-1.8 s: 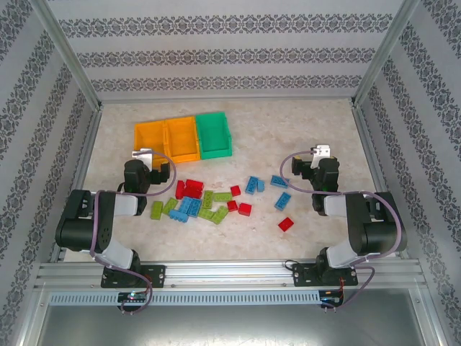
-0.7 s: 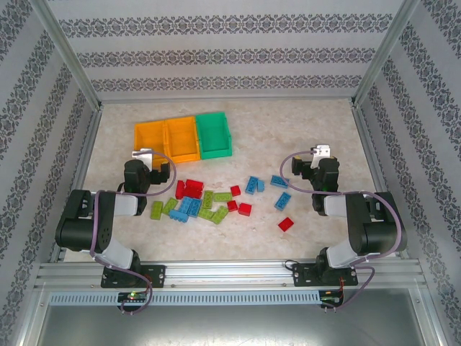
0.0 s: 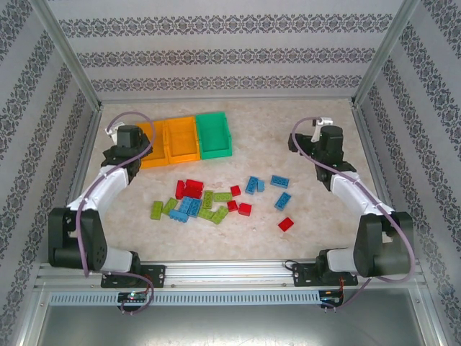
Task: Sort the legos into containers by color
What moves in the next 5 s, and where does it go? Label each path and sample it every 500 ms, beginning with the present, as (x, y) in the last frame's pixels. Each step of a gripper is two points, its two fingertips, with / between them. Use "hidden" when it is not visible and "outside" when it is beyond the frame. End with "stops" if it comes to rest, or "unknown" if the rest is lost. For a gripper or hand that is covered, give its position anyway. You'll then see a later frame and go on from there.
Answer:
orange bin: (151, 144) (151, 144) (150, 142) (148, 140) (177, 143) (197, 147) (201, 149) stops
orange bin: (182, 140) (182, 140) (180, 134) (177, 129) (208, 138) (229, 146) (233, 148) stops
green bin: (214, 136) (214, 136) (210, 127) (207, 119) (239, 132) (261, 144) (265, 147) stops
robot's left gripper: (115, 152)/(139, 142) (120, 154)/(136, 146) (129, 156)/(138, 152) (136, 152)/(139, 151) (167, 152)/(169, 152) (179, 153)/(181, 153) (185, 157)/(187, 157) (171, 163)/(187, 161) (167, 172)/(187, 171) (180, 178)/(202, 180) (187, 182)/(211, 190)
robot's right gripper: (294, 136)/(317, 138) (278, 161)/(300, 162) (280, 176)/(301, 178) (277, 180)/(300, 183) (277, 183)/(300, 186) (271, 181)/(294, 185) (269, 180)/(292, 183) (273, 179)/(289, 181) (277, 167)/(292, 170) (264, 148)/(279, 151) (254, 146)/(276, 149)

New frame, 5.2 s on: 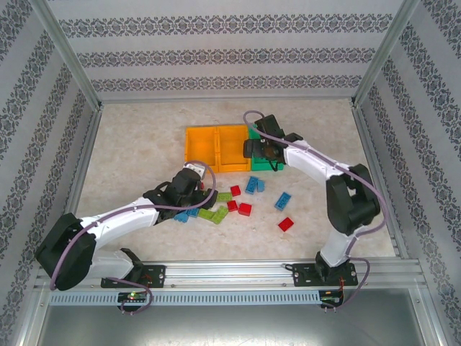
orange bin: (202, 150) (202, 150) (202, 150) (202, 150) (202, 148) (201, 141) (201, 135) stops
long red lego brick: (194, 185) (194, 185) hidden hidden hidden hidden (202, 169) (203, 168) (203, 168) hidden hidden
robot's left gripper: (189, 184)/(212, 193) (182, 183)/(206, 190) (186, 184)/(209, 191) (186, 185)/(207, 191) (188, 183)/(208, 188) (188, 181)/(205, 186) (193, 182)/(205, 185) (189, 179)/(208, 183) (190, 167)/(213, 174) (196, 164)/(216, 167) (198, 168)/(211, 169)
robot's right gripper: (250, 150)/(273, 151) (262, 176)/(286, 176) (264, 179)/(288, 180) (266, 180)/(290, 181) (271, 181)/(295, 184) (271, 182)/(295, 185) (271, 181)/(295, 185) (272, 182)/(295, 185) (275, 174)/(299, 178) (273, 165)/(295, 170) (272, 164)/(294, 169)

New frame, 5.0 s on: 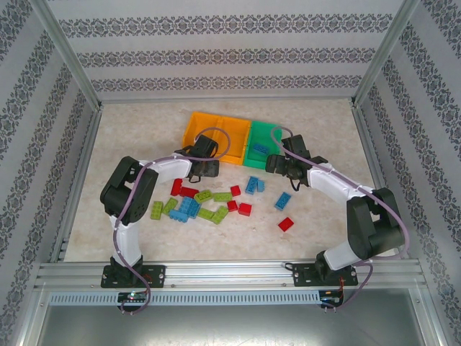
orange bin: (201, 135) (204, 130) (204, 130) (203, 133) (199, 140) (196, 146) (194, 151) (189, 147) stops
orange bin: (232, 140) (233, 138) (233, 138) (232, 139) (230, 143) (227, 147) (226, 150) (222, 148) stops
green bin: (263, 146) (263, 146) (263, 146) (262, 146) (261, 147) (259, 148) (259, 149) (254, 149) stops
long blue lego brick: (261, 149) (261, 149) (261, 149) (260, 149) (258, 150) (257, 151) (256, 151) (252, 153) stops
long red lego brick: hidden hidden (204, 160) hidden hidden hidden (227, 148) (221, 159) stops
robot's left gripper: (197, 167)/(213, 169) (196, 172)/(204, 173) (190, 170)/(206, 171) (197, 166)/(208, 167) (200, 172)/(205, 173) (208, 168)/(214, 169) (227, 152)/(233, 153) (219, 154)/(237, 158) (212, 153)/(235, 158) (203, 156)/(227, 161) (194, 154)/(219, 159)
robot's right gripper: (272, 164)/(294, 169) (272, 163)/(294, 167) (269, 157)/(290, 160) (273, 158)/(284, 159) (279, 157)/(283, 158) (278, 158)/(281, 158) (272, 160)/(275, 160) (270, 163)/(292, 165) (274, 194)/(296, 200) (278, 202)/(293, 207) (275, 179)/(282, 180)

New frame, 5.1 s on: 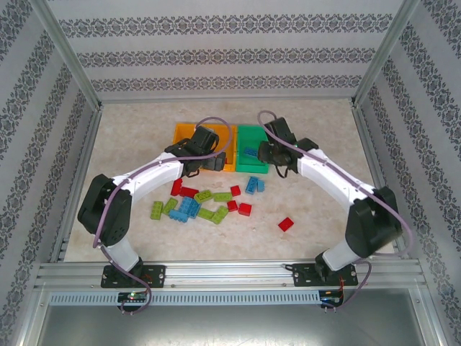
long red lego brick: (176, 187) (176, 187) (176, 187) (176, 187) (177, 187) (178, 185) (191, 169) (205, 152) (217, 146) (224, 147) (225, 146)
robot's left gripper: (193, 154)/(218, 159) (187, 166)/(211, 170) (166, 180)/(191, 181) (166, 187)/(188, 185) (170, 186)/(184, 184) (175, 184)/(179, 184) (176, 174)/(181, 174) (205, 138)/(210, 138) (216, 139)/(222, 139) (219, 144)/(233, 146) (208, 147)/(231, 152)
robot's right gripper: (264, 154)/(271, 155) (250, 145)/(260, 145) (249, 146)/(264, 146) (250, 146)/(267, 147) (250, 147)/(268, 148) (251, 148)/(269, 149) (257, 150)/(275, 150) (265, 184)/(284, 185) (275, 203)/(296, 207) (284, 221)/(306, 230) (277, 220)/(297, 231)

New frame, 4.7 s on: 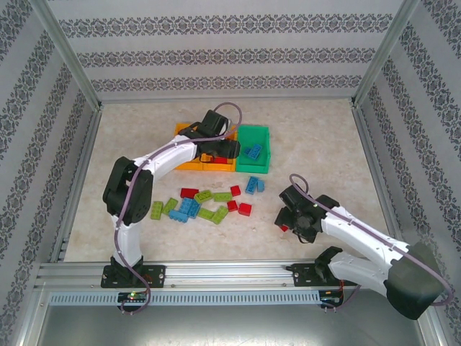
orange bin: (188, 146) (188, 146) (188, 146) (188, 146) (188, 146) (188, 146) (193, 148) (197, 149) stops
orange bin: (220, 148) (220, 148) (220, 148) (220, 148) (220, 148) (221, 148) (226, 150) (230, 152) stops
green bin: (253, 149) (253, 149) (253, 149) (253, 149) (253, 149) (253, 149) (258, 152) (262, 154) stops
long blue lego brick: (251, 153) (251, 153) (251, 153) hidden (251, 153) (251, 153) (256, 155) (260, 157) (261, 158) hidden hidden
long blue lego brick: (254, 151) (254, 151) (254, 151) hidden (254, 151) (255, 151) (260, 154) (264, 157) (265, 157) hidden hidden
long red lego brick: (218, 161) (218, 161) (218, 161) (218, 161) (218, 161) (219, 161) (223, 163) (227, 165) stops
long red lego brick: (225, 146) (225, 146) (225, 146) (225, 146) (225, 146) (226, 146) (230, 148) (233, 149) stops
square red lego brick: (286, 224) (285, 224) (280, 223) (255, 181) (233, 154) (220, 148) (222, 154) (225, 156) stops
lime green lego brick: (156, 210) (156, 210) (156, 210) (156, 210) (156, 210) (156, 210) (156, 210) (156, 210) (156, 210) (161, 190) (165, 171)
robot's left gripper: (218, 147)/(235, 151) (203, 147)/(227, 152) (187, 158)/(211, 163) (158, 175)/(183, 173) (145, 198)/(171, 194) (146, 206)/(168, 202) (148, 211)/(165, 207) (148, 211)/(162, 207) (147, 213)/(161, 210) (151, 211)/(159, 209) (158, 179)/(165, 177)
robot's right gripper: (283, 223)/(303, 234) (276, 219)/(295, 230) (278, 218)/(285, 221) (252, 177)/(260, 178) (226, 138)/(233, 138) (223, 141)/(235, 140) (229, 145)/(241, 144) (231, 147)/(244, 145) (231, 147)/(244, 146) (234, 150)/(248, 148) (251, 161)/(267, 159)

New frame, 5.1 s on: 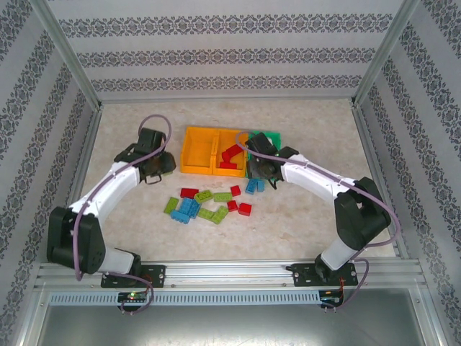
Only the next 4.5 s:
lime green lego brick: (166, 167) (189, 137) (199, 137) (197, 155) (199, 161) stops
long blue lego brick: (251, 185) (251, 185) (253, 186) (254, 185) (254, 192) (255, 194) (257, 195) (258, 195) (258, 195) hidden
robot's left gripper: (163, 166)/(170, 164) (189, 135)/(196, 134) (197, 137)/(206, 137) (194, 146)/(203, 147) (192, 149)/(202, 149) (192, 149)/(202, 149) (192, 150)/(201, 150) (191, 154)/(201, 154) stops
robot's right gripper: (254, 170)/(269, 169) (253, 185)/(268, 185) (255, 187)/(265, 186) (259, 186)/(264, 185) (258, 197)/(263, 197) (258, 199)/(269, 199) (262, 199)/(272, 199) (257, 204)/(269, 203) (255, 204)/(266, 203) (257, 204)/(263, 203)

